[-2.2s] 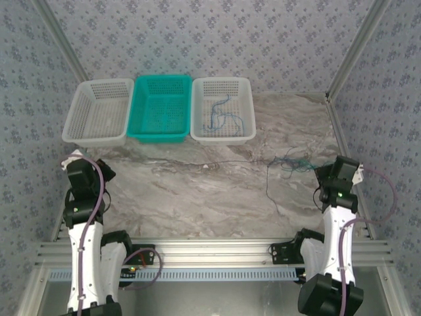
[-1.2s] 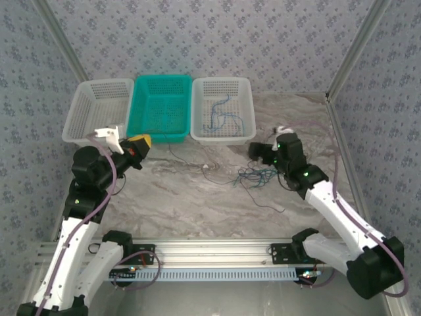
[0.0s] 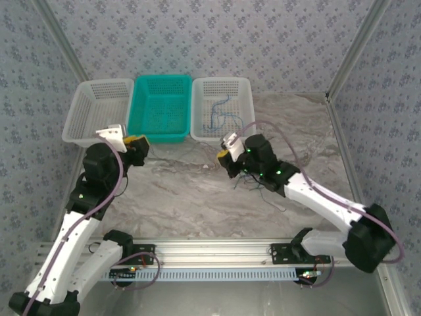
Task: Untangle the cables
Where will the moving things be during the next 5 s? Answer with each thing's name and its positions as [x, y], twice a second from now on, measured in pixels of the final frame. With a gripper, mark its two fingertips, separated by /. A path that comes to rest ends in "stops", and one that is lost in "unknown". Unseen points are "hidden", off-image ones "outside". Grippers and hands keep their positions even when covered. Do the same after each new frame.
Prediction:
thin black cable: [201, 156] [216, 156] [232, 156] [236, 158] [233, 157] [225, 151] [185, 122] [157, 86] [158, 94] [162, 118] [162, 117]
thin black cable: [260, 186] [257, 183] [254, 179] [248, 178] [240, 177] [230, 175] stops
thin black cable: [253, 176] [252, 178] [252, 179] [248, 179] [241, 179] [231, 178] stops
thin green cable: [252, 179] [249, 180] [247, 182] [245, 182] [241, 181] [232, 180] stops
thin green cable: [257, 180] [255, 181] [253, 182] [251, 183] [247, 183] [240, 183] stops
robot's left gripper: [136, 138]/[144, 137] [193, 162]/[201, 168] [234, 161]/[243, 173] [243, 156]/[243, 156] [239, 144]/[239, 144] [235, 135]/[236, 135] [188, 72]/[188, 73] [157, 26]/[157, 26] [151, 48]/[158, 47] [143, 87]/[162, 82] [167, 113]/[187, 118]
robot's right gripper: [218, 156]/[219, 156] [228, 136]/[228, 135] [224, 133]/[224, 133] [227, 133]/[233, 132] [241, 174]/[260, 166] [224, 172]/[237, 163] [232, 174]/[239, 171] [233, 173]/[240, 170] [235, 173]/[243, 171] [237, 171]/[246, 168] [241, 172]/[255, 170]

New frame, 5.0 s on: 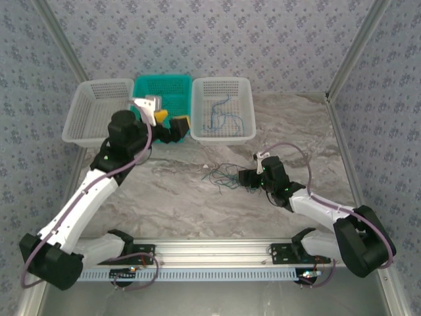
thin black cable: [230, 176] [228, 174] [227, 172] [228, 174] [228, 178] [225, 186] [228, 179] [228, 175] [227, 169] [227, 164] [215, 137]
thin black cable: [230, 179] [229, 177] [228, 175] [229, 178] [228, 181] [226, 192] [228, 187] [226, 183] [225, 178] [225, 173] [231, 167]
thin green cable: [232, 180] [230, 179] [227, 177] [228, 179] [228, 182] [228, 189] [229, 180] [230, 174] [232, 169] [233, 166] [235, 166]
thin green cable: [239, 182] [236, 179] [232, 176] [232, 179] [232, 182] [232, 190] [234, 180] [235, 175] [236, 170] [237, 167] [242, 169]
robot's left gripper: [167, 112]/[187, 117] [172, 136]/[191, 141] [205, 150]/[217, 168] [223, 154]/[230, 170] [226, 156]/[229, 164] [226, 152]/[231, 163] [224, 155]/[229, 167] [239, 154]/[242, 162] [237, 150]/[237, 150] [241, 148]/[241, 148] [217, 129]/[217, 130]
robot's right gripper: [241, 172]/[255, 170] [244, 173]/[244, 173] [236, 154]/[237, 154] [228, 163]/[228, 163] [229, 161]/[229, 161] [228, 162]/[228, 162] [234, 158]/[234, 158] [235, 158]/[235, 157] [228, 173]/[240, 162] [226, 166]/[242, 157] [241, 167]/[243, 166]

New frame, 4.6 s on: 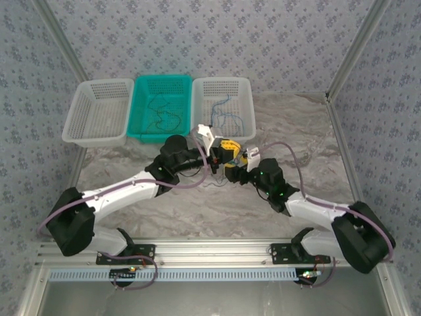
thin black cable: [227, 163] [212, 130] [162, 104] [165, 79] [161, 104] [161, 113] [163, 116] stops
thin black cable: [226, 172] [232, 165] [237, 166] [239, 165] [244, 166] [243, 164] [241, 163] [237, 161] [236, 163] [237, 161] [240, 154]
thin green cable: [233, 166] [236, 166] [239, 166] [243, 165] [249, 165] [249, 160] [247, 153] [243, 147] [242, 146] [244, 148] [254, 156]
thin green cable: [237, 167] [243, 170] [246, 169] [249, 168] [255, 166] [255, 159] [253, 151] [249, 144] [248, 143] [250, 145] [261, 154]
robot's left gripper: [239, 147]/[240, 147] [207, 121]/[207, 121] [162, 59]/[162, 59] [135, 27]/[135, 27] [150, 62]/[156, 62] [147, 87]/[161, 85] [201, 122]/[211, 135] [223, 149]/[231, 159] [234, 151]/[237, 154] [238, 152]/[241, 154] [234, 145]/[234, 145]
robot's right gripper: [226, 165]/[240, 158] [243, 169]/[245, 169] [250, 171]/[252, 171] [253, 169]/[253, 169] [257, 170]/[258, 170] [260, 169]/[261, 169] [255, 158]/[256, 158] [245, 152]/[245, 151] [242, 152]/[243, 152] [243, 151]/[244, 151] [258, 156]/[259, 156]

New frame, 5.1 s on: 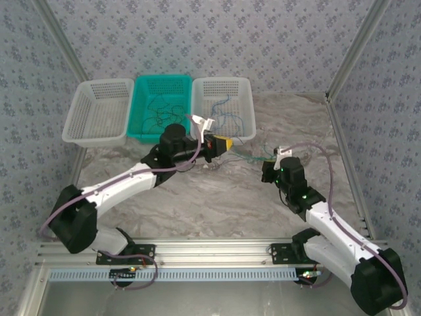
thin black cable: [240, 152] [244, 145] [197, 128] [183, 111] [168, 95] [136, 70] [149, 87] [160, 114] [164, 119] stops
thin green cable: [256, 157] [276, 167] [285, 169] [286, 170] [287, 170] [288, 170] [288, 170] [288, 170] [285, 162] [265, 133] [235, 151]
thin green cable: [263, 156] [280, 167] [288, 171] [289, 171] [291, 171] [291, 171] [291, 171] [291, 171] [290, 163] [275, 130] [243, 148]
robot's left gripper: [231, 142]/[231, 142] [220, 134]/[220, 134] [171, 111]/[171, 111] [157, 99]/[158, 99] [132, 49]/[132, 49] [111, 2]/[111, 2] [131, 39]/[131, 39] [146, 93]/[150, 91] [141, 81]/[152, 77] [197, 116]/[207, 129] [222, 146]/[226, 164]
robot's right gripper: [265, 161]/[266, 161] [286, 174]/[286, 174] [294, 180]/[295, 180] [295, 177]/[295, 178] [294, 177]/[295, 177] [295, 177]/[296, 178] [295, 177]/[296, 178] [294, 177]/[295, 178] [293, 170]/[294, 171] [278, 138]/[279, 138] [240, 153]/[241, 153]

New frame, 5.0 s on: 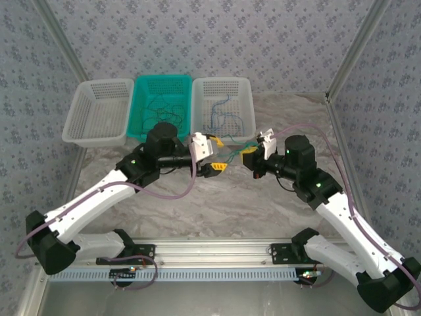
thin green cable: [235, 151] [237, 156] [239, 161] [236, 153] [232, 142] [228, 136] [225, 134] [220, 134] [212, 126] [210, 127] [216, 147]
thin green cable: [243, 148] [245, 154] [247, 160] [248, 153] [247, 140] [246, 129] [248, 128] [247, 135] [266, 147] [271, 167] [269, 171]
robot's left gripper: [222, 146]/[226, 164] [228, 152]/[228, 153] [226, 156]/[227, 157] [225, 150]/[226, 151] [224, 145]/[224, 146] [223, 134]/[224, 135] [227, 133]/[228, 133] [222, 131]/[222, 131] [200, 122]/[200, 122] [200, 126]/[200, 126] [211, 147]/[212, 148]
robot's right gripper: [240, 153]/[241, 153] [238, 154]/[239, 154] [249, 163]/[250, 163] [269, 174]/[283, 178] [245, 161]/[258, 157] [239, 143]/[249, 144] [241, 128]/[242, 131] [240, 131]/[240, 131] [283, 155]/[283, 155] [278, 166]/[290, 179] [248, 138]/[263, 137]

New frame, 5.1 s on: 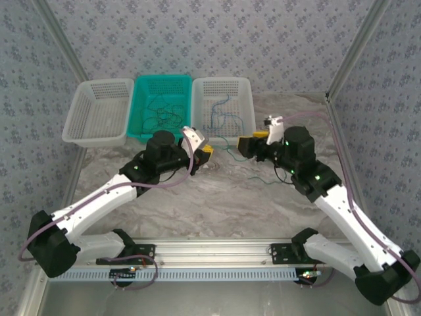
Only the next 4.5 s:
thin green cable: [218, 151] [224, 155] [204, 134] [178, 107] [151, 80] [131, 95] [115, 116] stops
robot's left gripper: [212, 150]/[213, 150] [215, 156]/[215, 157] [198, 146]/[198, 147] [185, 147]/[186, 147] [134, 96]/[134, 96] [87, 101]/[88, 101] [77, 115]/[94, 106] [109, 87]/[127, 80] [191, 141]/[208, 147] [190, 148]/[208, 153]
robot's right gripper: [239, 138]/[253, 135] [222, 148]/[229, 146] [267, 138]/[267, 138] [274, 145]/[274, 145] [258, 137]/[273, 141] [260, 142]/[276, 147] [260, 143]/[276, 148] [266, 146]/[283, 156] [276, 172]/[289, 188] [281, 187]/[281, 188]

